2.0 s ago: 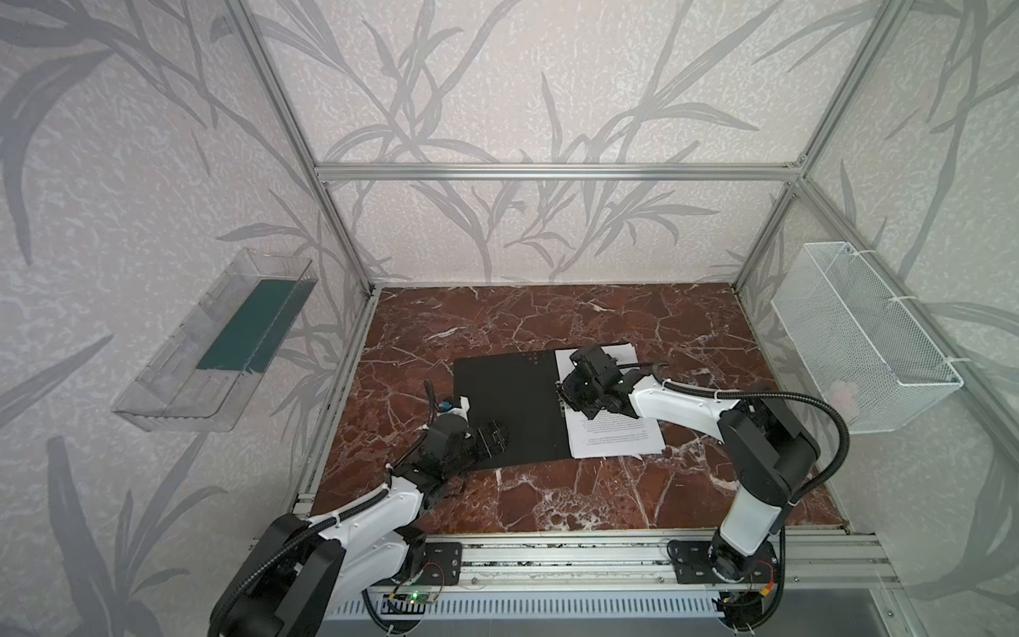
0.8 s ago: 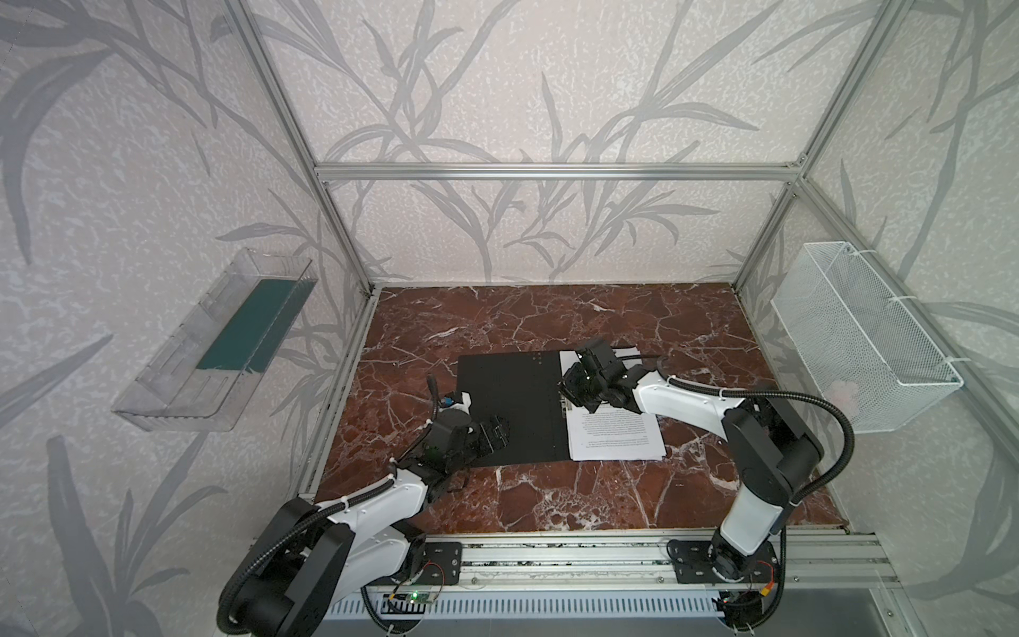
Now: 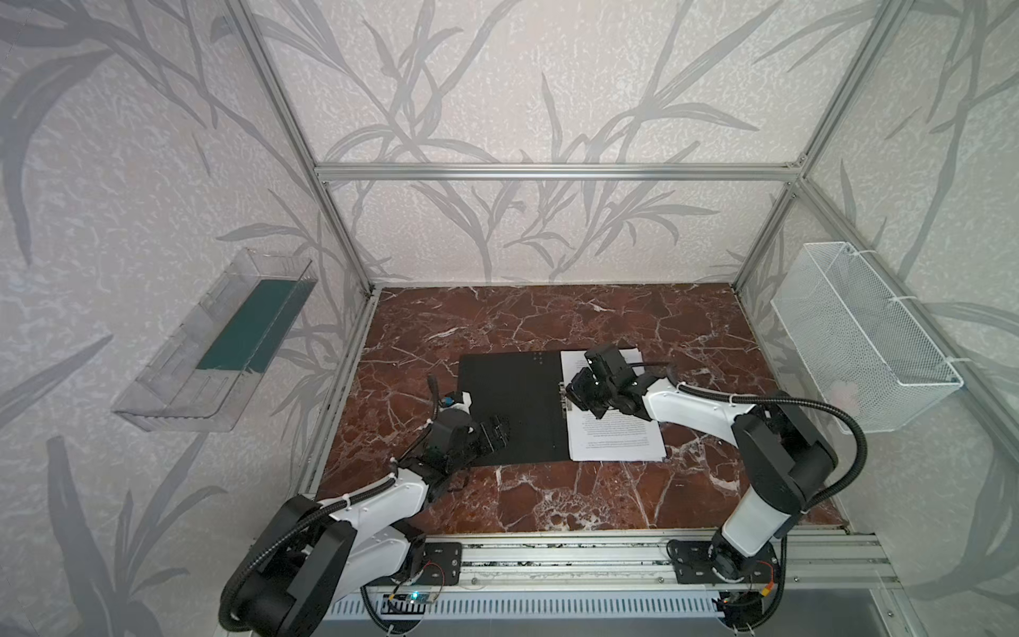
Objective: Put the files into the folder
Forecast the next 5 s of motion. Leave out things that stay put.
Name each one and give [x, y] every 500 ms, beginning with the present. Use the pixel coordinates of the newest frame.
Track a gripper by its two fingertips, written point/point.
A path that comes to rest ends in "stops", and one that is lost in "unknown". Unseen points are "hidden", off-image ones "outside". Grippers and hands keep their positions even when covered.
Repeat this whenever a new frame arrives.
white printed paper sheets: [611, 404] [616, 425] stops
robot's left gripper: [478, 436]/[508, 423] [476, 435]/[507, 422] [467, 439]/[499, 424] [466, 435]/[498, 419] [466, 432]/[498, 416] [466, 431]/[498, 415] [466, 431]/[498, 415] [475, 435]/[508, 424] [446, 421]/[480, 408] [447, 412]/[478, 396] [462, 399]/[488, 384]
robot's right gripper: [566, 394]/[567, 395] [572, 422]/[574, 423] [571, 426]/[572, 427] [574, 426]/[575, 427] [571, 426]/[573, 427] [566, 422]/[567, 422] [564, 421]/[567, 422] [565, 412]/[591, 414] [638, 409]/[671, 422] [641, 423]/[672, 440] [631, 408]/[658, 425]

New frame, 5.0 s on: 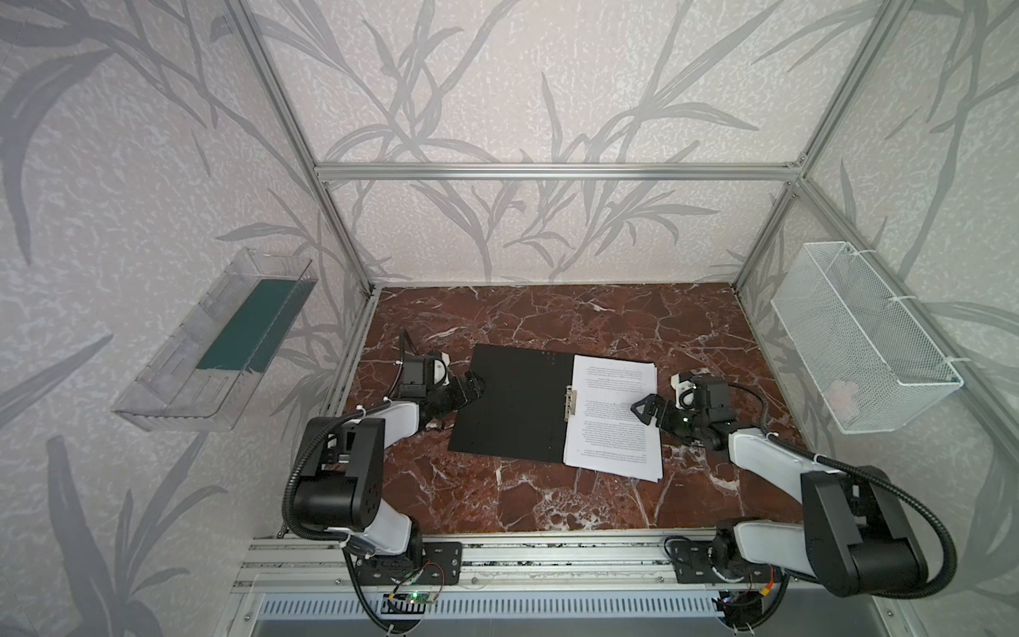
folder with light cover and black interior: [560, 409] [567, 400] [543, 403] [537, 404] [537, 404] [537, 404] [537, 403] [538, 400] [542, 392] [534, 398] [529, 400]
white printed paper sheets: [615, 417] [613, 416] [593, 416] [588, 416] [588, 416] [588, 416] [588, 412] [589, 409] [585, 408] stops
robot's left gripper: [462, 399]/[488, 384] [476, 369]/[502, 359] [564, 396]/[597, 404] [463, 373]/[496, 358] [446, 360]/[472, 343] [437, 367]/[463, 353] [448, 372]/[472, 359] [448, 362]/[472, 347] [479, 331]/[505, 324] [554, 363]/[587, 367] [460, 357]/[490, 343]
robot's right gripper: [631, 408]/[658, 425] [632, 406]/[659, 423] [611, 403]/[636, 421] [621, 403]/[648, 422] [616, 402]/[642, 419] [612, 400]/[636, 416] [611, 396]/[633, 412] stops

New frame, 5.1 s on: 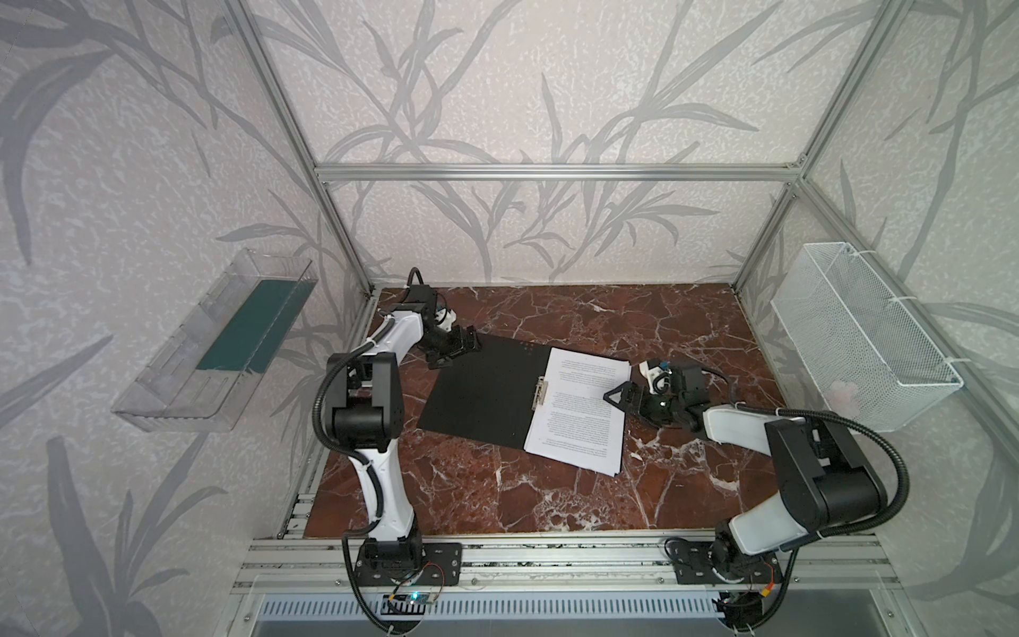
robot's left gripper: [452, 361]/[482, 347] [424, 375]/[453, 359] [437, 378]/[464, 362] [441, 357]/[468, 342] [488, 362]/[513, 350] [464, 416]/[492, 394] [460, 437]/[486, 415] [461, 441]/[486, 421] stops
robot's right gripper: [604, 398]/[626, 412] [603, 397]/[625, 412] [602, 397]/[624, 411] [604, 393]/[625, 407] [597, 397]/[618, 411] [610, 405]/[641, 414] [543, 388]/[567, 386] [521, 380]/[537, 380] stops

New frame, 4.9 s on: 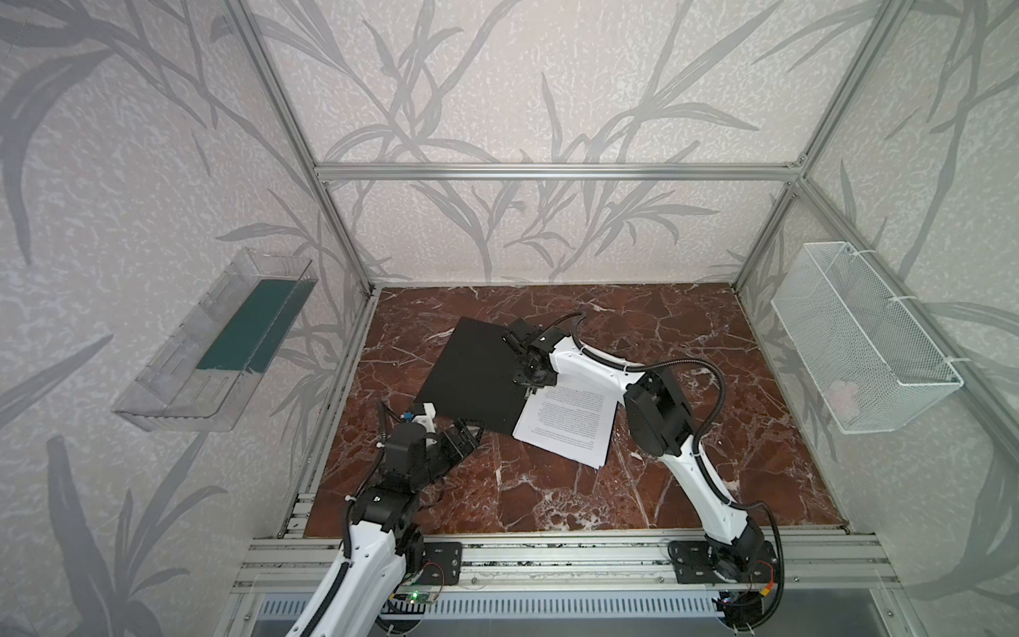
folder with light cover and black interior: [522, 389] [524, 390] [527, 390] [527, 390] [527, 390] [527, 390] [524, 389] [524, 389] [530, 389] [538, 393] [546, 384]
robot's left gripper: [462, 445]/[485, 424] [465, 453]/[484, 430] [469, 450]/[487, 426] [473, 445]/[492, 421] [472, 445]/[492, 421] [470, 445]/[491, 421] [471, 443]/[492, 420] [476, 444]/[497, 421] [487, 441]/[507, 418] [480, 430]/[499, 408] [470, 399]/[494, 389]

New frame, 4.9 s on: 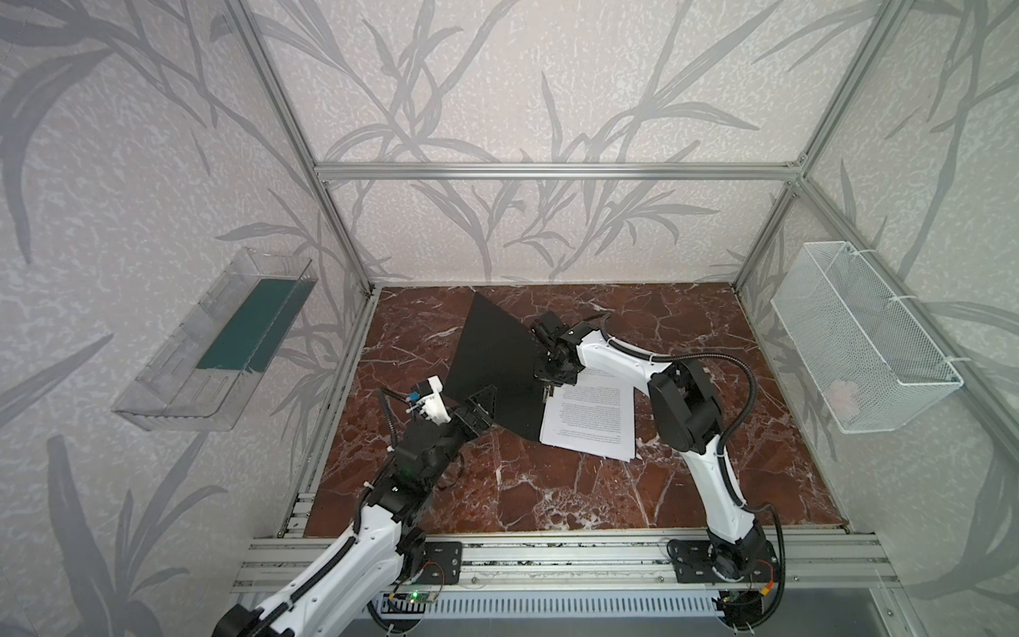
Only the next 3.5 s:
folder with light cover and black interior: [545, 384] [551, 384] [556, 383] [560, 382] stops
robot's left gripper: [471, 401]/[494, 389] [484, 402]/[510, 398] [512, 400]/[540, 401] [555, 383]/[586, 387] [599, 388]/[631, 391] [421, 371]/[463, 359] [380, 391]/[419, 378] [389, 377]/[429, 367]
robot's right gripper: [543, 381]/[546, 382] [530, 383]/[536, 384] [516, 365]/[550, 374] [591, 330]/[622, 346] [650, 337]/[682, 353] [659, 371]/[698, 376] [661, 361]/[701, 364] [659, 376]/[699, 375]

